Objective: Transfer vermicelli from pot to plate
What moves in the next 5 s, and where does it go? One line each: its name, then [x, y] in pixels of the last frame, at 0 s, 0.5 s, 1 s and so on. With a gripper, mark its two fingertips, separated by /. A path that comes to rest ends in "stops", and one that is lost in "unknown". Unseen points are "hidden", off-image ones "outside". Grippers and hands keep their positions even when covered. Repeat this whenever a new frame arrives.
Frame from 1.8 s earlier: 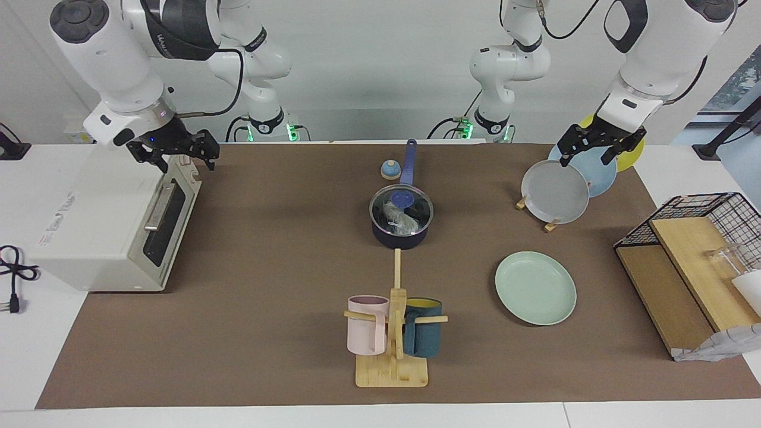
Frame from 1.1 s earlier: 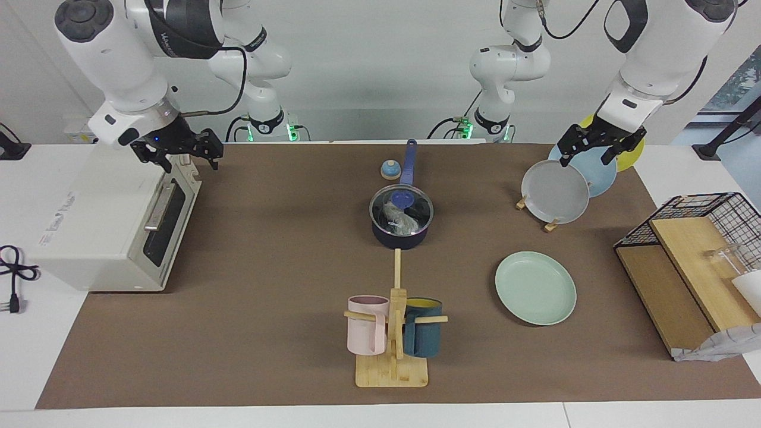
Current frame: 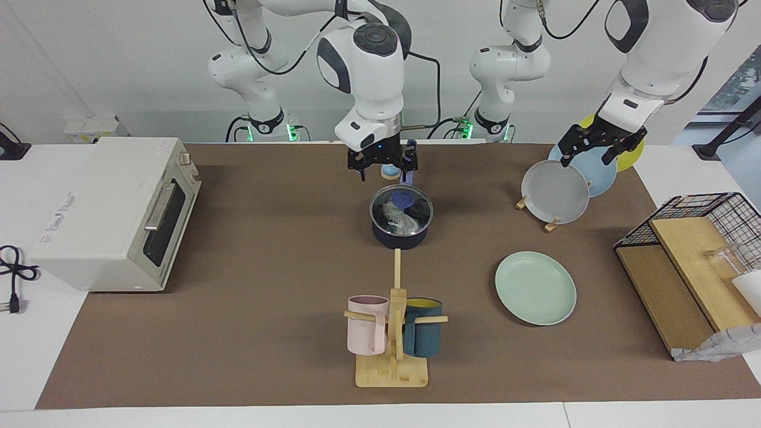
glass lid with blue knob: [401, 210] [401, 210] [401, 210] [401, 210] [401, 210] [401, 210] [401, 210] [401, 210] [373, 222] [339, 236] [305, 249]
robot's left gripper: [567, 164]/[605, 161] [569, 166]/[607, 163] [569, 167]/[608, 164] [569, 167]/[608, 164] [569, 167]/[608, 164] [569, 167]/[608, 164] [569, 167]/[608, 164] [569, 167]/[607, 164] [569, 167]/[608, 165] [568, 167]/[607, 165] [507, 168]/[546, 166]
robot's right gripper: [369, 179]/[406, 179] [384, 185]/[419, 186] [380, 197]/[414, 198] [385, 192]/[418, 191] [384, 195]/[417, 194] [385, 199]/[417, 197] [386, 202]/[414, 200] [389, 202]/[413, 201] [390, 198]/[414, 197] [365, 207]/[390, 205] [294, 239]/[320, 233]

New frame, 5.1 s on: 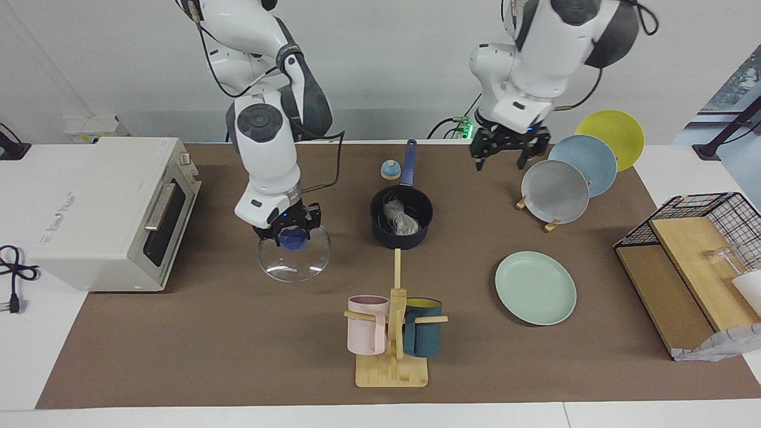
glass lid with blue knob: [294, 253] [270, 261] [258, 270] stops
white vermicelli bundle: [401, 219] [401, 219] [401, 219] [402, 220] [403, 222] [445, 207] [527, 246] [537, 275] [542, 283] [543, 292] [542, 292]
robot's left gripper: [482, 169]/[520, 168] [392, 200]/[424, 200] [385, 211]/[416, 211] [385, 219]/[410, 219] [397, 221]/[406, 221] [435, 192]/[444, 192] [539, 232]/[548, 232] [531, 269]/[540, 269] [540, 271]/[548, 271] [539, 282]/[548, 283] [548, 257]/[583, 258]
robot's right gripper: [282, 243]/[308, 237] [250, 256]/[276, 250] [242, 261]/[268, 255] [242, 263]/[270, 256] [235, 257]/[271, 249] [225, 223]/[264, 215] [208, 182]/[249, 175] [195, 160]/[236, 156] [171, 153]/[212, 151] stops

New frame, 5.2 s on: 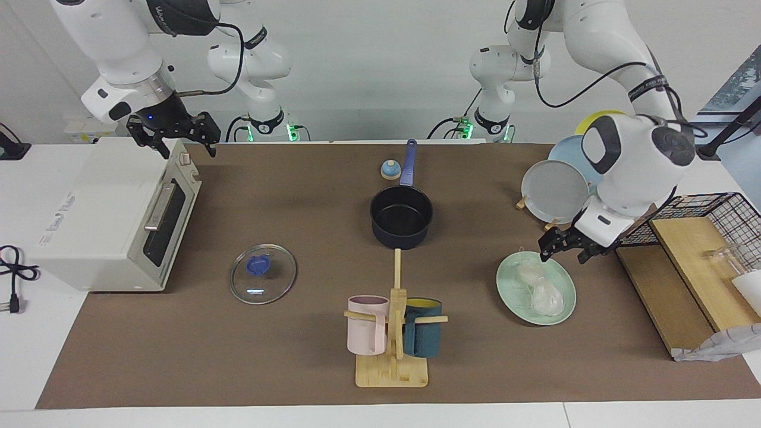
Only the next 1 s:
robot's left gripper: [562, 221]/[601, 219] [559, 164]/[597, 161] [551, 156]/[590, 153]

